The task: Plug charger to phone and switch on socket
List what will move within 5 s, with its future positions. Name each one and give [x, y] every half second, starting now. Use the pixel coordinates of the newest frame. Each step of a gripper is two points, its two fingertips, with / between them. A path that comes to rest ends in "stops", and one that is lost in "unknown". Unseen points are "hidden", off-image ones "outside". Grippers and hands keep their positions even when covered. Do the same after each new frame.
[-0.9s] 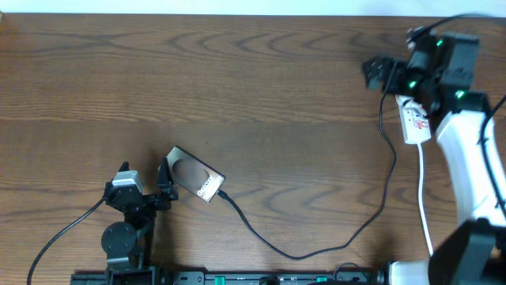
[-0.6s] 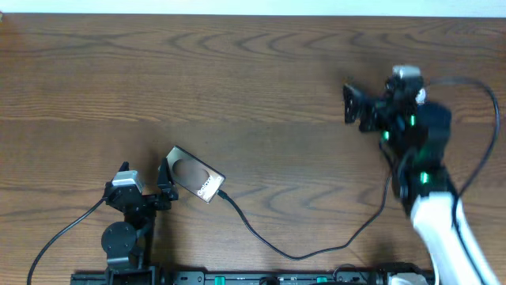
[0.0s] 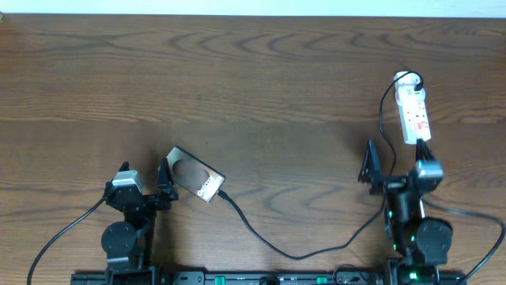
robot's left gripper: [129, 163]/[165, 160] [129, 163]/[165, 160] [129, 163]/[165, 160] [129, 163]/[165, 160] [129, 163]/[165, 160] [129, 163]/[165, 160] [137, 162]/[172, 161] [148, 160]/[184, 164] stops
robot's right gripper: [370, 143]/[416, 141] [366, 159]/[410, 158] [372, 161]/[416, 162] stops

